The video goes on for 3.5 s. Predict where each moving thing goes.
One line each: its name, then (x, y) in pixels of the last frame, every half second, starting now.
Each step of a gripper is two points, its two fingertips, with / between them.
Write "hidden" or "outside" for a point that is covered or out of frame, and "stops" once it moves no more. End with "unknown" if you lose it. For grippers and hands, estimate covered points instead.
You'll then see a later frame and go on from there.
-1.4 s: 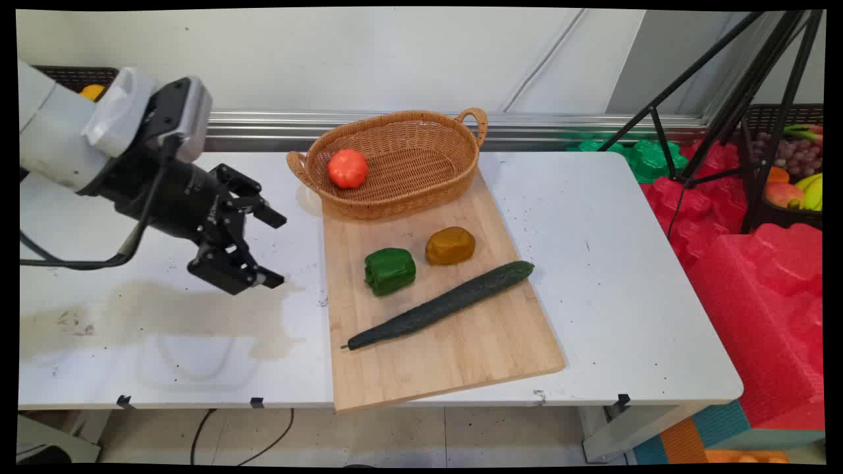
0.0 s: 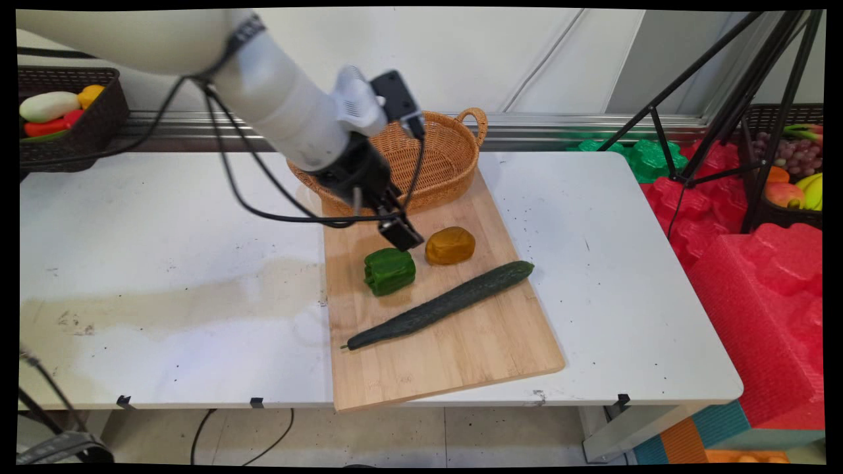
brown potato: (450, 245) (450, 245) (450, 245) (450, 245) (458, 218) (450, 159) (442, 140) (436, 146)
black robot gripper: (415, 245)/(400, 199) (440, 252)/(425, 211) (452, 261)/(439, 222) (453, 260)/(443, 227) (460, 232)/(450, 203) (453, 173)/(444, 146) (447, 153)/(438, 128) (444, 155)/(434, 132)

